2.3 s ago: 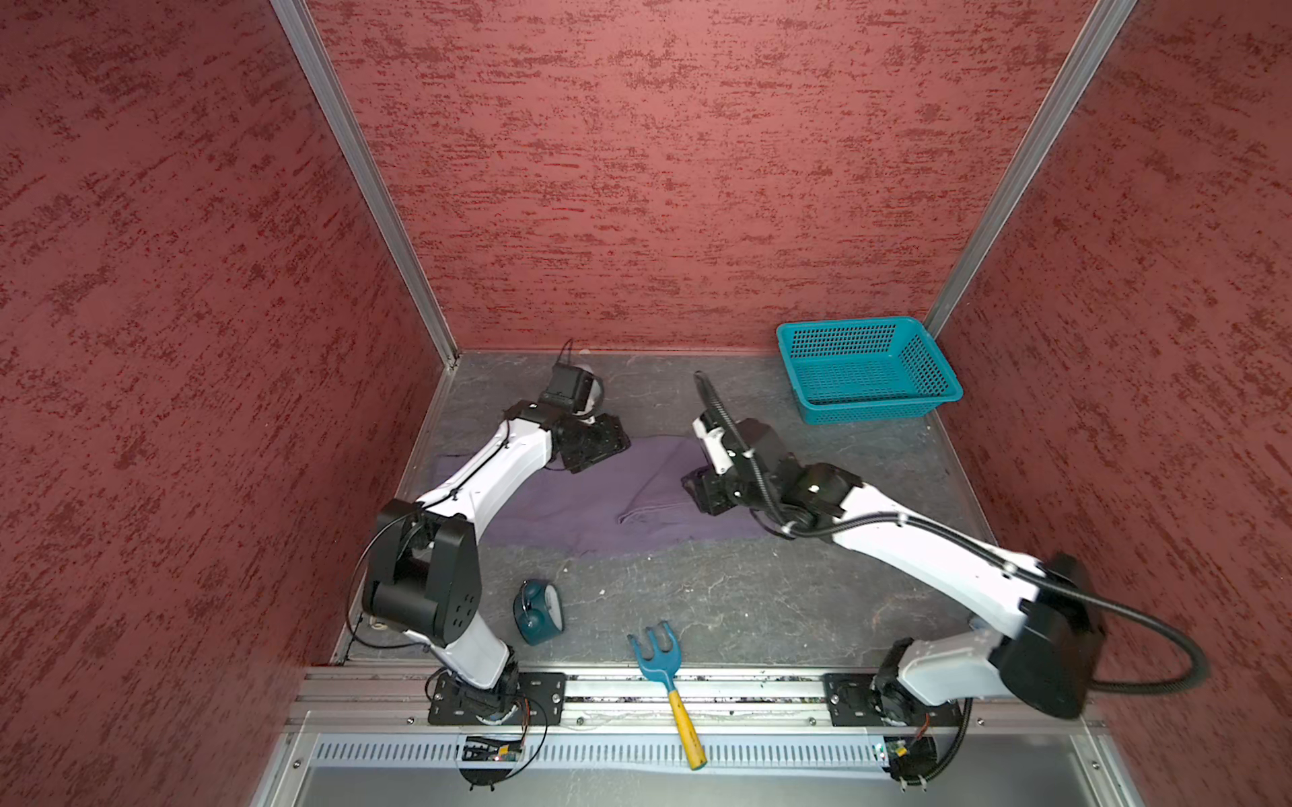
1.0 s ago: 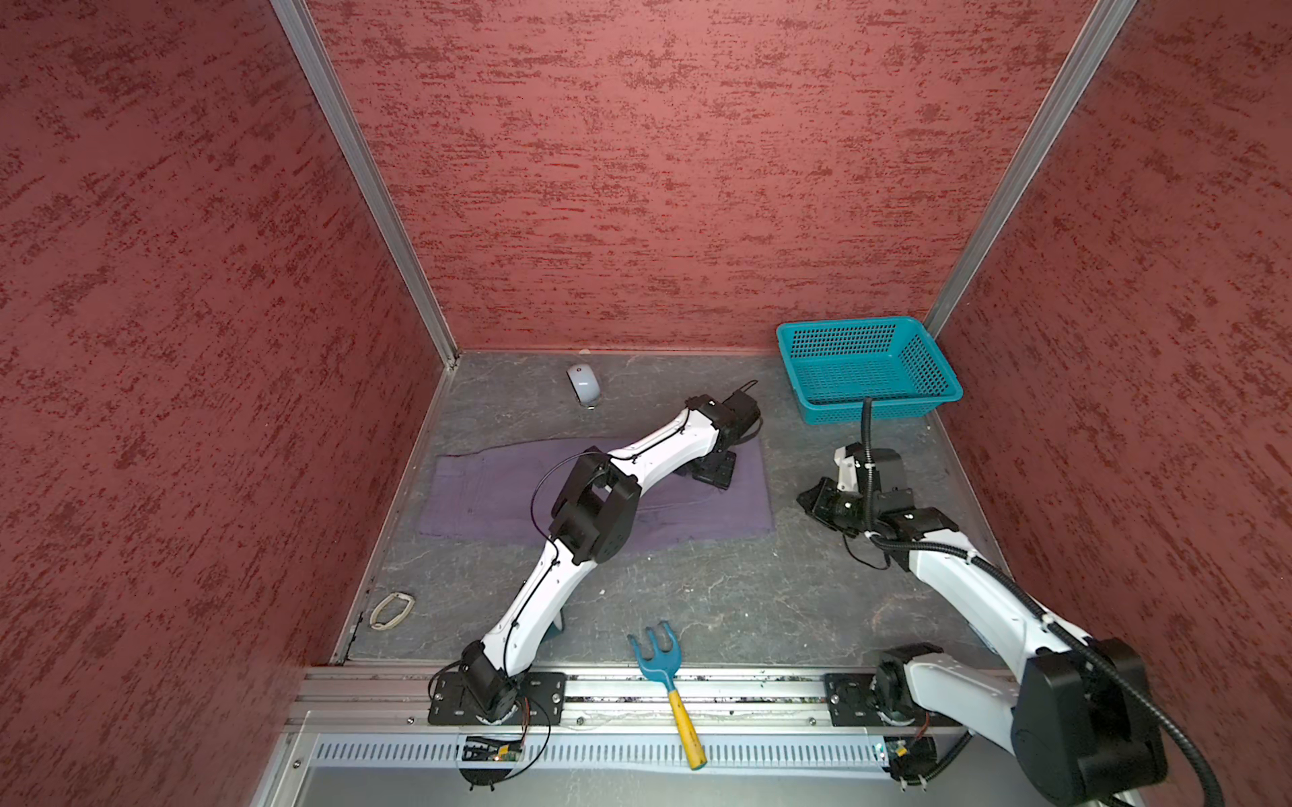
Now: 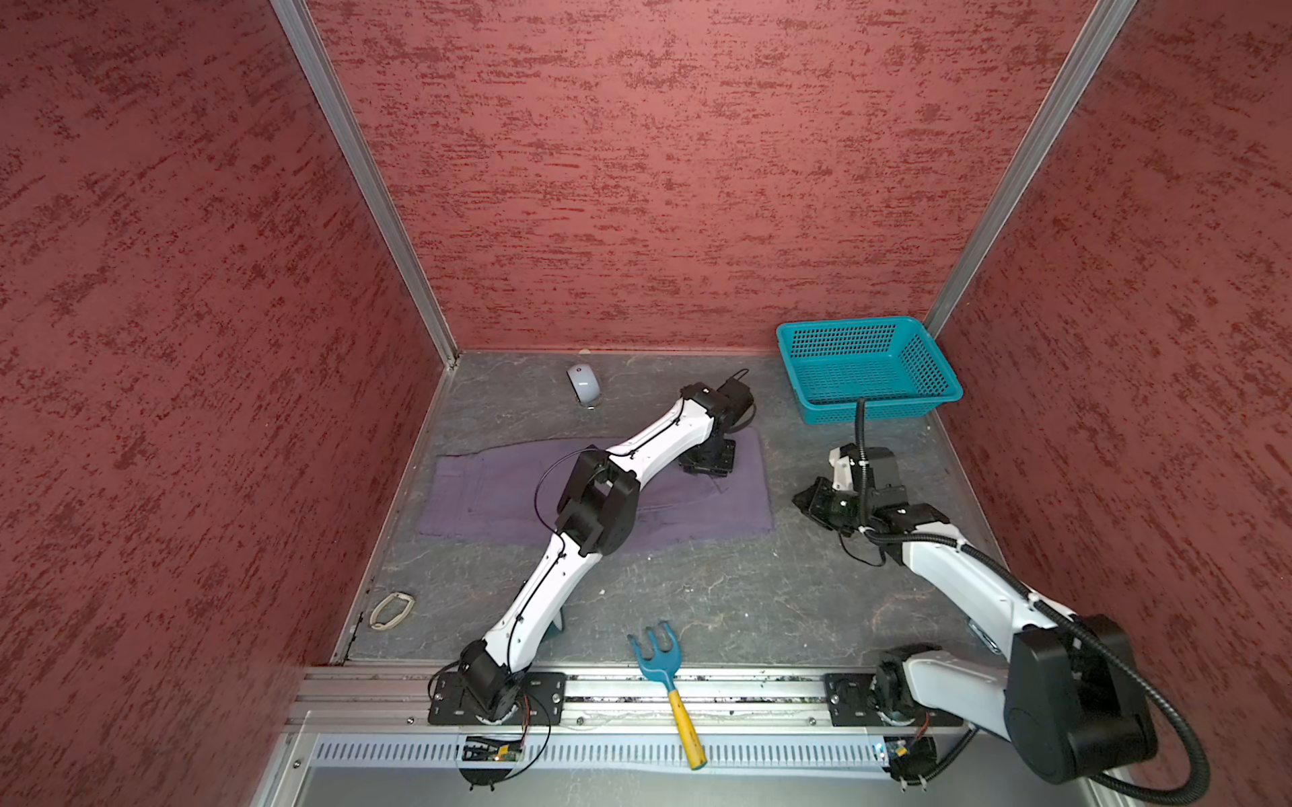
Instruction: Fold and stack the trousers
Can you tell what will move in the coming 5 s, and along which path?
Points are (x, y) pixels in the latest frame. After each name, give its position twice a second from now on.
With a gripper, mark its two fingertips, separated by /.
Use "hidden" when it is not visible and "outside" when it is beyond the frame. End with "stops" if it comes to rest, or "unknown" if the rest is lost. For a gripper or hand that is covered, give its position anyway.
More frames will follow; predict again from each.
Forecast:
robot's left gripper: (698, 473)/(716, 475) (701, 452)/(709, 453) (700, 467)/(730, 470) (702, 476)/(713, 478) (698, 461)/(701, 461) (593, 458)/(627, 429) (586, 488)/(624, 459) (538, 549)/(574, 513) stops
robot's right gripper: (793, 499)/(797, 501) (794, 507)/(798, 510) (795, 508)/(799, 510) (795, 509)/(798, 512) (794, 513)/(797, 516) (790, 513)/(796, 517) (726, 481)/(746, 485) (718, 502)/(719, 502) (783, 506)/(801, 512) (703, 506)/(729, 503) (686, 508)/(713, 494)

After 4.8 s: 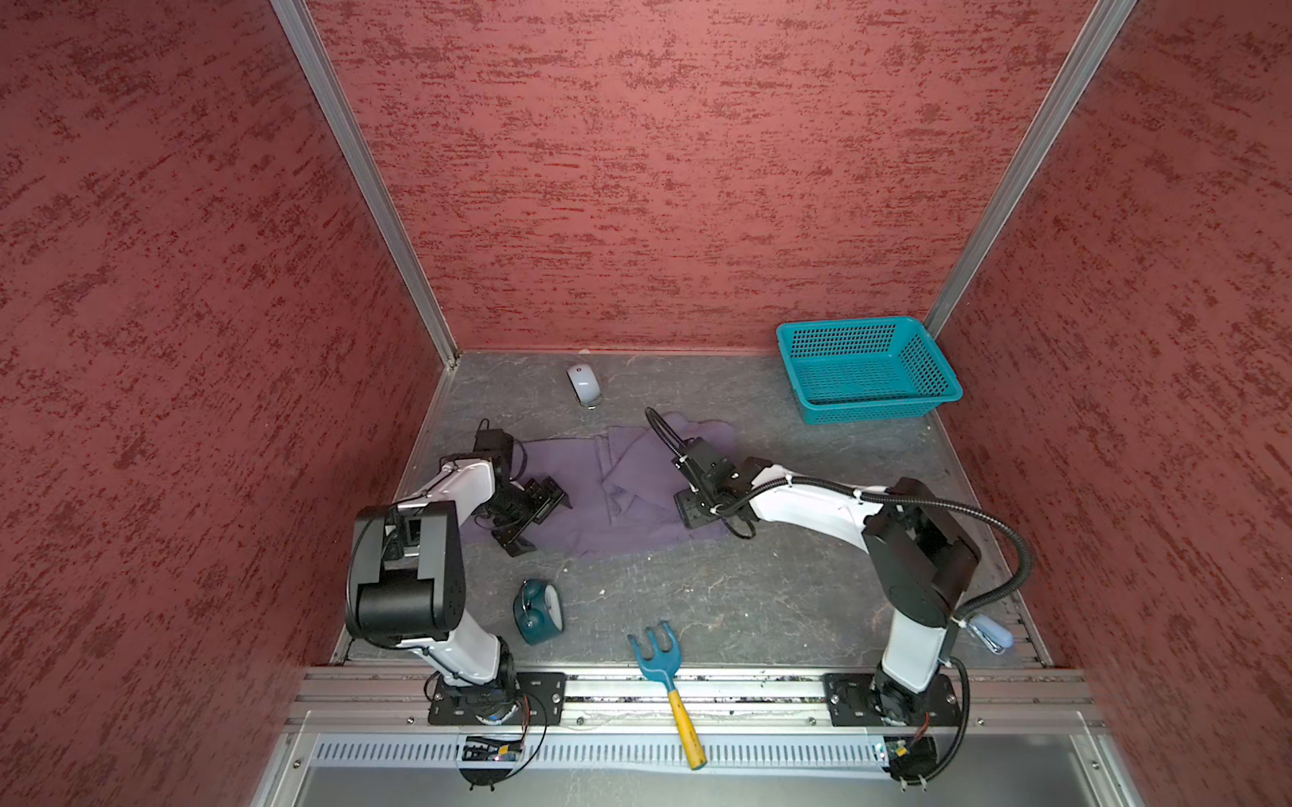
purple trousers: (602, 490) (604, 490) (612, 490) (645, 492) (659, 492) (663, 492) (664, 492) (664, 492) (665, 491) (666, 489) (668, 478)
robot's left gripper: (537, 546)/(570, 508) (537, 546)/(569, 508) (536, 547)/(568, 507) (536, 546)/(567, 507) (606, 484)/(646, 462) (662, 490)/(694, 475) (681, 479)/(692, 473) (686, 472)/(693, 469) (697, 477)/(702, 475) (704, 450)/(705, 449) (671, 413)/(672, 412)
robot's right gripper: (685, 510)/(713, 499) (685, 521)/(712, 504) (718, 508)/(720, 507) (770, 520)/(799, 518) (750, 494)/(773, 493) (758, 505)/(769, 505) (757, 508)/(768, 509) stops

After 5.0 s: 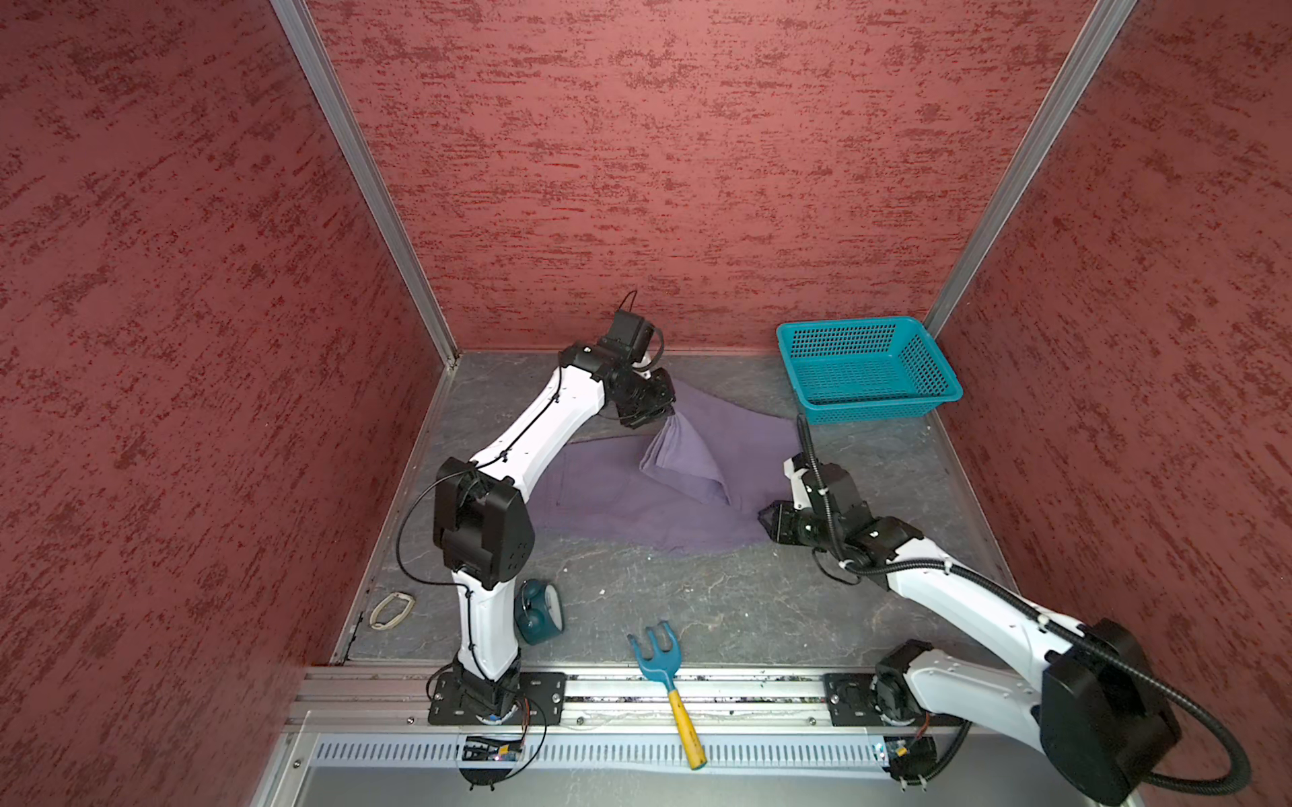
purple trousers: (668, 478) (660, 486) (665, 486) (663, 491) (662, 492) (687, 487) (719, 480) (742, 484) (725, 499) (684, 510) (674, 512)
robot's left gripper: (671, 413)/(672, 412) (630, 448)/(631, 447) (665, 405)/(666, 404) (687, 422)/(688, 421) (708, 431)/(709, 430) (679, 422)/(699, 397) (587, 481)/(604, 454) (561, 513)/(578, 488) (534, 515)/(549, 494) (474, 530)/(488, 508) (521, 485)/(539, 466)
robot's right gripper: (759, 516)/(773, 518) (761, 528)/(786, 530) (740, 458)/(771, 461) (673, 445)/(709, 440) (692, 444)/(702, 443) (745, 420)/(746, 420) (882, 390)/(884, 391) (947, 421)/(949, 422) (941, 444)/(943, 445) (884, 467)/(886, 469) (942, 485)/(964, 507)

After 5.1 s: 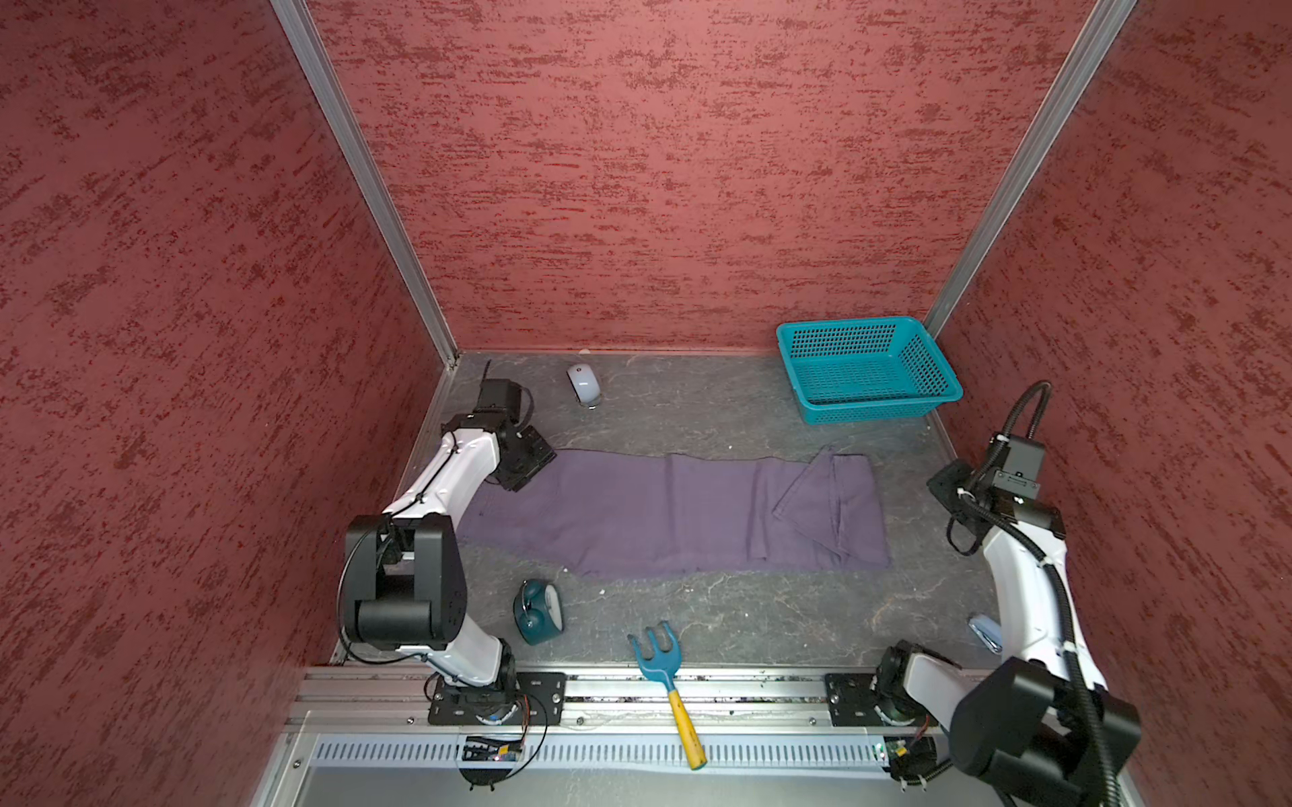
robot's left gripper: (531, 477)/(550, 459) (566, 493)/(587, 477) (527, 515)/(545, 496) (510, 516)/(526, 496) (513, 515)/(530, 495) stops
robot's right gripper: (938, 481)/(949, 492) (819, 501)/(845, 508) (837, 512)/(839, 513) (923, 492)/(942, 501) (907, 478)/(908, 479) (817, 504)/(841, 509) (816, 491)/(831, 494) (915, 505)/(916, 505) (842, 483)/(865, 489) (816, 498)/(832, 502) (879, 487)/(879, 487)

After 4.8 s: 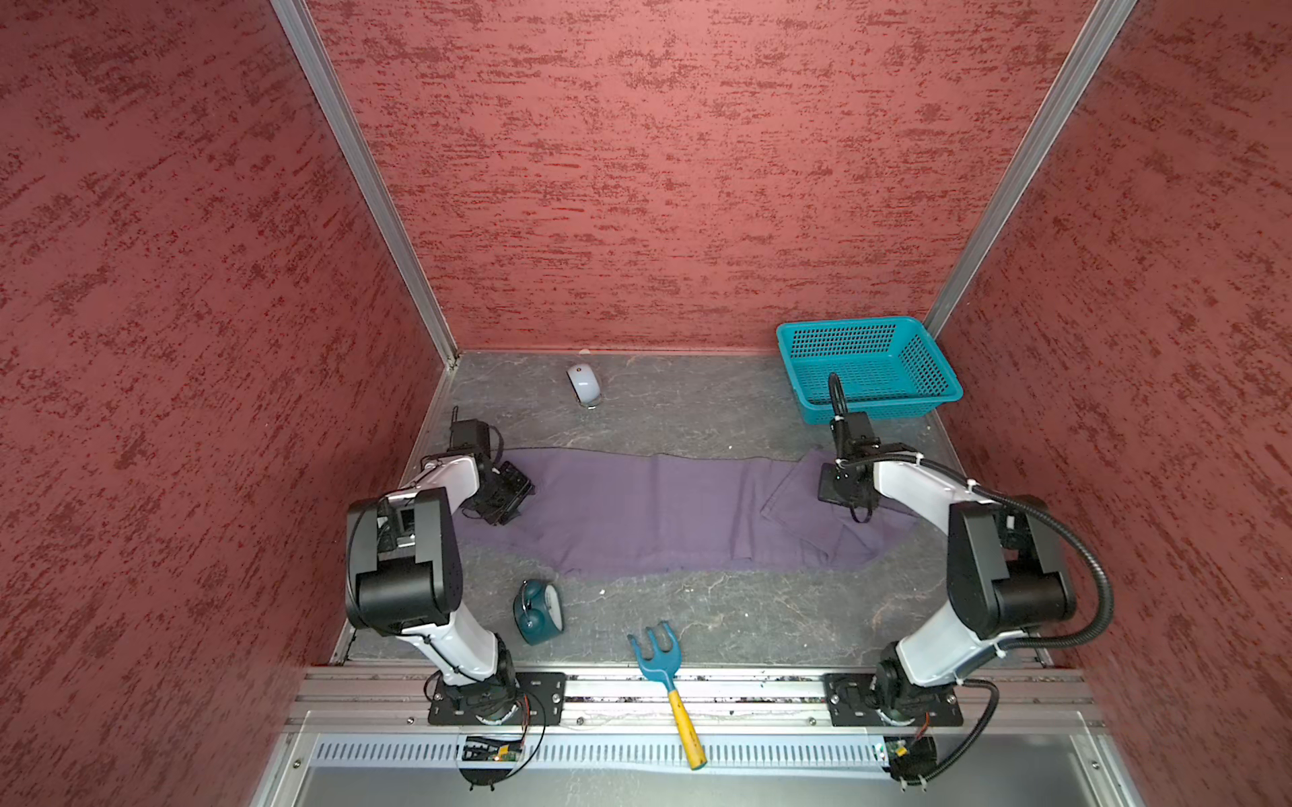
purple trousers: (684, 510) (691, 510) (697, 510) (700, 510) (703, 510) (708, 512) stops
robot's right gripper: (839, 496)/(839, 496) (944, 484)/(971, 496) (803, 469)/(825, 472) (760, 512)/(778, 510) (834, 490)/(836, 491) (952, 550)/(965, 561) (924, 529)/(948, 559) (926, 481)/(943, 495) (907, 478)/(931, 492) (920, 486)/(921, 487) (936, 461)/(943, 465)

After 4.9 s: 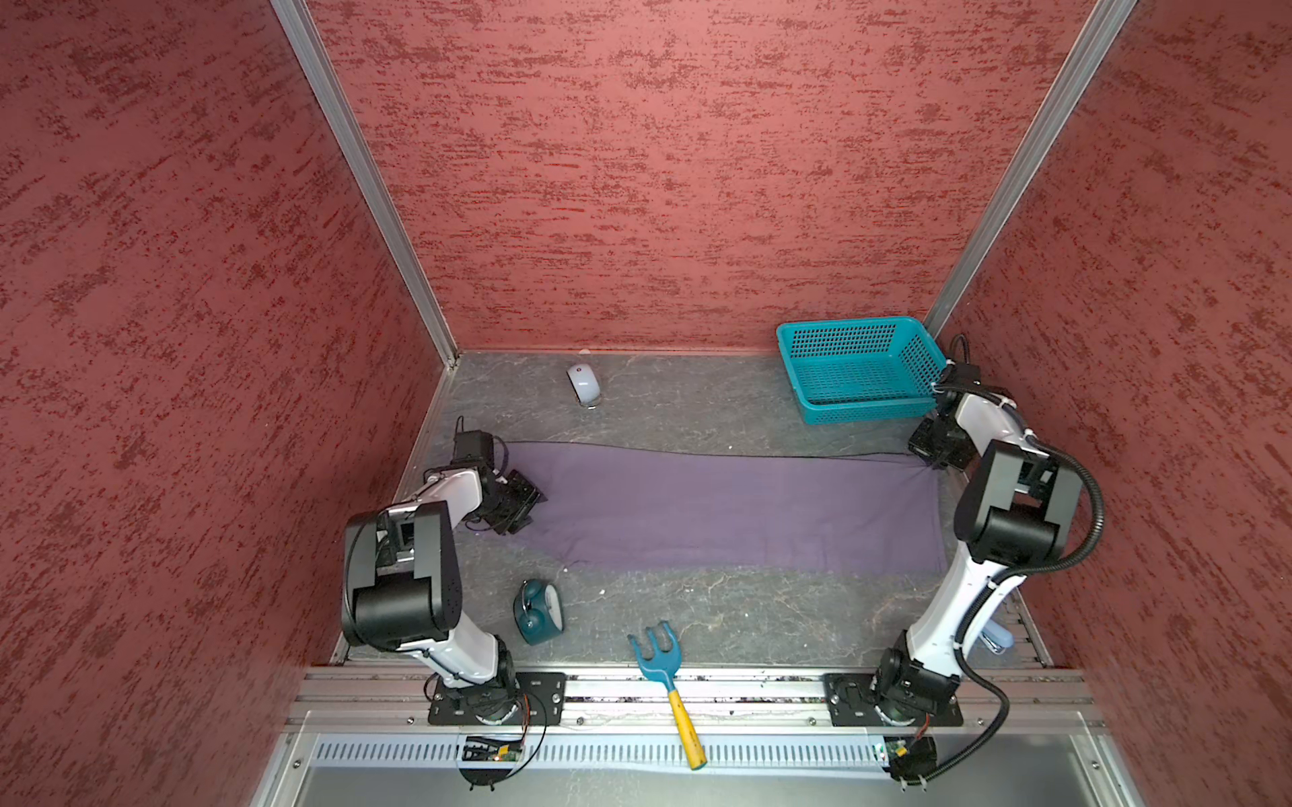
purple trousers: (715, 510) (713, 512) (709, 509) (690, 505) (664, 504) (640, 502) (632, 502) (627, 502) (618, 505) (608, 507) (598, 510)
robot's left gripper: (532, 518)/(545, 500) (532, 518)/(546, 500) (550, 501)/(567, 485) (551, 504)/(569, 487) (556, 502)/(574, 485) (547, 499)/(565, 482) (548, 506)/(570, 486) (606, 485)/(638, 470) (673, 484)/(708, 486) (633, 510)/(648, 511) (604, 522)/(630, 504)
robot's right gripper: (937, 466)/(938, 466) (920, 476)/(943, 490) (886, 525)/(910, 544) (899, 510)/(900, 511) (840, 453)/(841, 453) (715, 459)/(716, 458) (662, 519)/(678, 511) (704, 473)/(717, 471) (772, 496)/(772, 497) (766, 497)/(767, 497) (756, 501)/(767, 507)

